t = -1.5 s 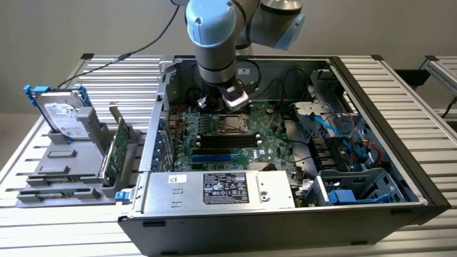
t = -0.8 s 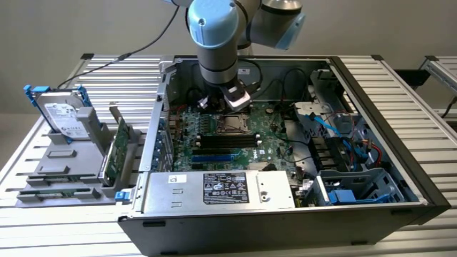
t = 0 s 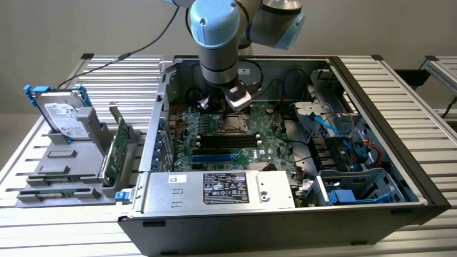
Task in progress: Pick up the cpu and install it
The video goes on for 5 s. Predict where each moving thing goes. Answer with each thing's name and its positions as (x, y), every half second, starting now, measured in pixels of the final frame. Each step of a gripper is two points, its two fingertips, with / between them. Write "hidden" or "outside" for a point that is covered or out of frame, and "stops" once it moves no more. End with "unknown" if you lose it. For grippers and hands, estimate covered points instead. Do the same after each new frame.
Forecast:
gripper: (225, 113)/(225, 113) (225, 113)/(225, 113) (225, 113)/(225, 113) (225, 111)/(225, 111) (225, 110)/(225, 110) (224, 108)/(224, 108) (222, 104)/(222, 104) (221, 103)/(221, 103) (218, 103)/(218, 103) stops

